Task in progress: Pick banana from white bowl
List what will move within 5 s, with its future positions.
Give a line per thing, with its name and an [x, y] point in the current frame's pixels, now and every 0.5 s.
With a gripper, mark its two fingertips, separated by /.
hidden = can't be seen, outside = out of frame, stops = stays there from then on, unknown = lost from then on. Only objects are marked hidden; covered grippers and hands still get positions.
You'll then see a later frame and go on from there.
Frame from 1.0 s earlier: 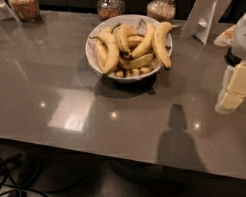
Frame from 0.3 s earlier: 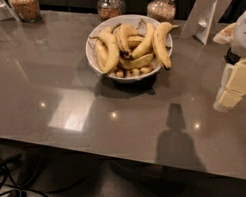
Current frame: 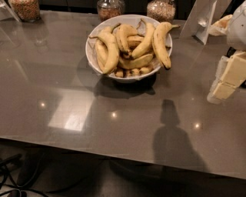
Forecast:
robot gripper: [215, 101]/[212, 98] [192, 82]/[189, 79] [175, 67]/[173, 63] [168, 67]/[166, 64] [155, 61]/[155, 58] [145, 55]/[146, 51] [143, 53]/[146, 50] [143, 52]/[149, 49] [145, 48]/[156, 45] [145, 47]/[159, 44] [147, 47]/[162, 43]

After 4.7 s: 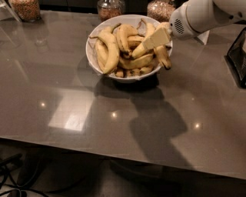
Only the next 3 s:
yellow banana: [161, 44] [161, 44] [161, 44] [163, 43] [165, 41] [162, 37] [159, 33]
robot gripper: [145, 47]/[161, 43] [148, 47]/[163, 43] [150, 46]/[165, 42] [151, 45]/[165, 40] [155, 42]/[164, 36] [151, 37]/[160, 32] [147, 33]/[156, 28]

